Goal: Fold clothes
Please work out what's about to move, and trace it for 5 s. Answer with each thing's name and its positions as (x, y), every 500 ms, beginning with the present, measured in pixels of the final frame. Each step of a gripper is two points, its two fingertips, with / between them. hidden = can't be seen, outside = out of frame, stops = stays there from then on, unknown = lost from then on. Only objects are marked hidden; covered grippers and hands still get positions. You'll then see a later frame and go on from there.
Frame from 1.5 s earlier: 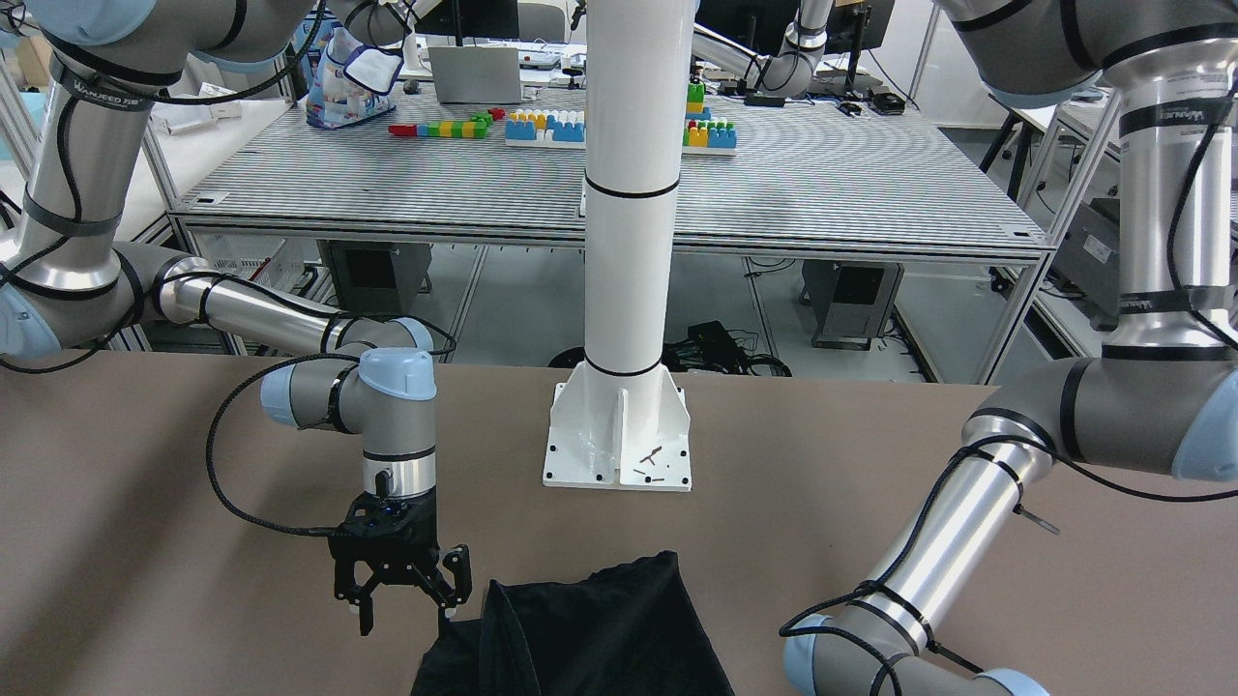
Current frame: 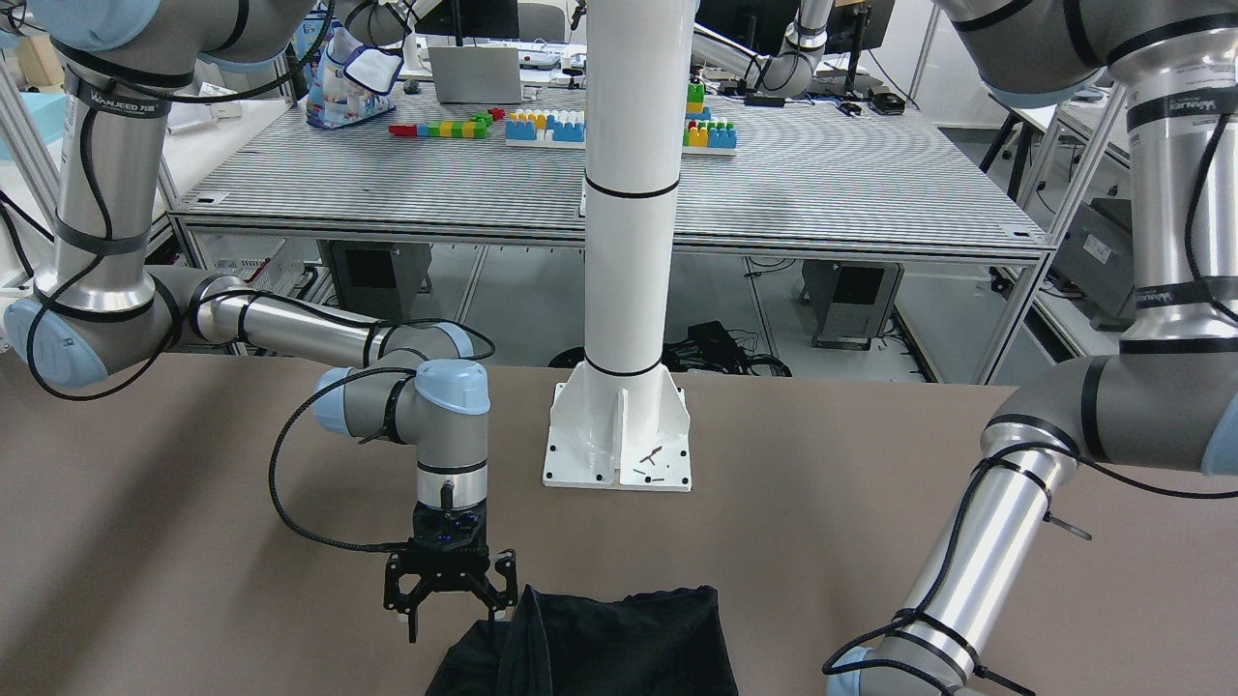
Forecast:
black garment: (596, 652) (596, 652) (596, 652) (596, 652) (596, 652) (596, 652) (596, 652) (596, 652) (596, 652) (580, 650) (560, 648)
left gripper: (412, 642)/(493, 626) (444, 634)/(523, 620) (475, 625)/(554, 614) (503, 616)/(580, 608) (513, 603)/(588, 599) (515, 618)/(579, 616) (518, 633)/(570, 632) (522, 634)/(560, 634) (527, 628)/(550, 628) (491, 633)/(513, 633) (443, 643)/(467, 641)

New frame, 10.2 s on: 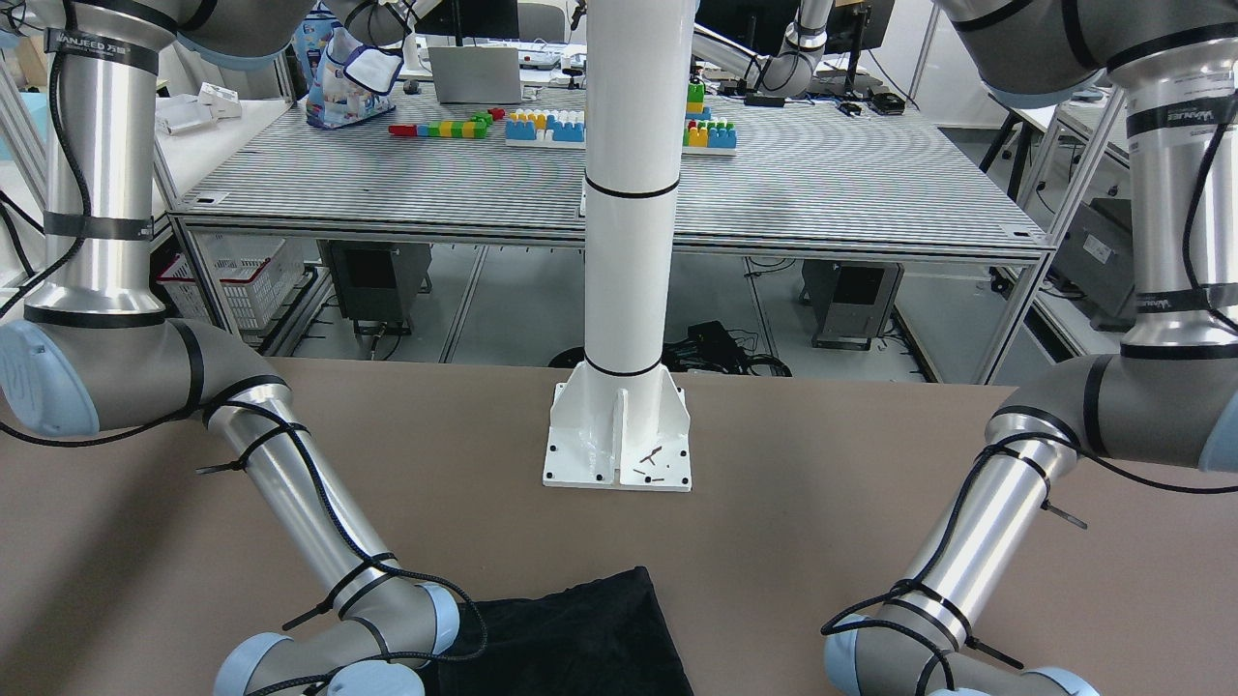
left gripper: outside outside outside outside (316, 692)/(382, 679) (338, 682)/(396, 673) (359, 673)/(410, 667) (380, 658)/(424, 653) (400, 636)/(439, 628) (412, 634)/(442, 628) (424, 632)/(444, 627)

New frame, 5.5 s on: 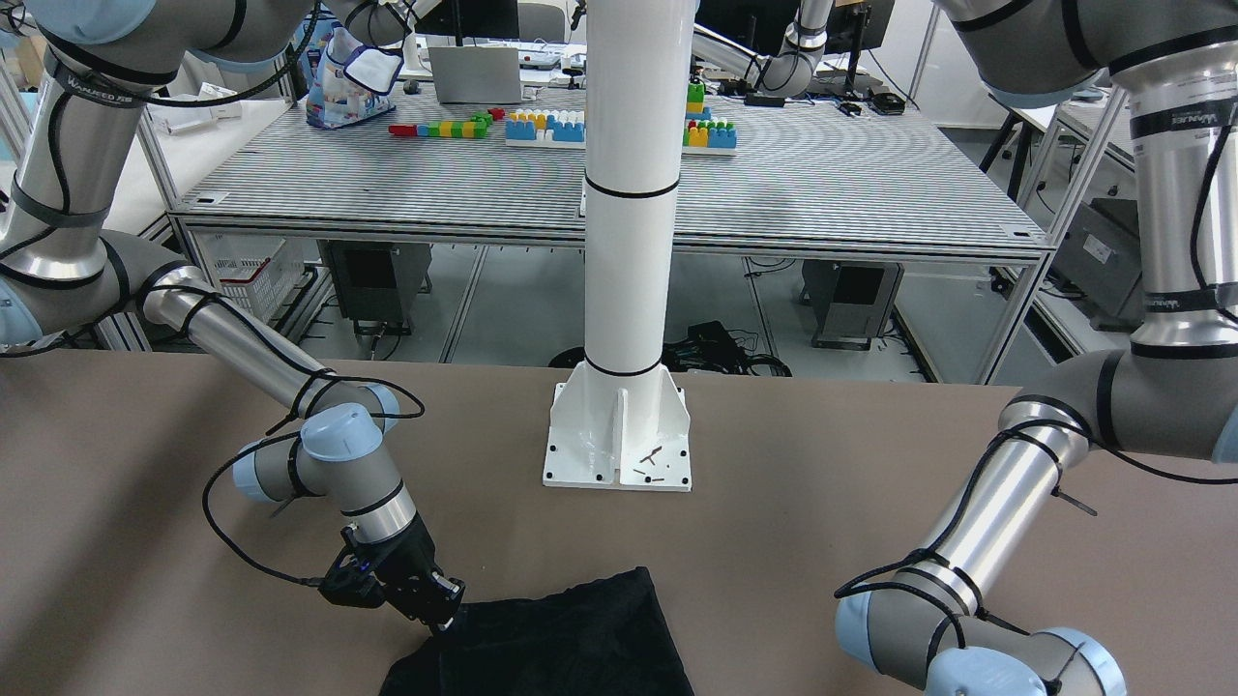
black garment: (553, 648) (559, 632) (565, 619) (565, 619) (565, 619) (565, 619) (565, 618) (566, 616) (569, 612) (574, 606) hidden
left gripper: (437, 630)/(447, 626) (471, 574)/(481, 570) (501, 524)/(511, 520) (501, 524)/(511, 520) (501, 524)/(511, 520) (501, 524)/(511, 520) (501, 523)/(511, 520) (502, 519)/(512, 515) (501, 518)/(512, 514) (498, 521)/(509, 517) outside
right gripper: outside outside outside outside outside (687, 539)/(712, 549) (687, 538)/(709, 546) (691, 529)/(703, 535) (695, 518)/(702, 524) (699, 505)/(707, 511) outside

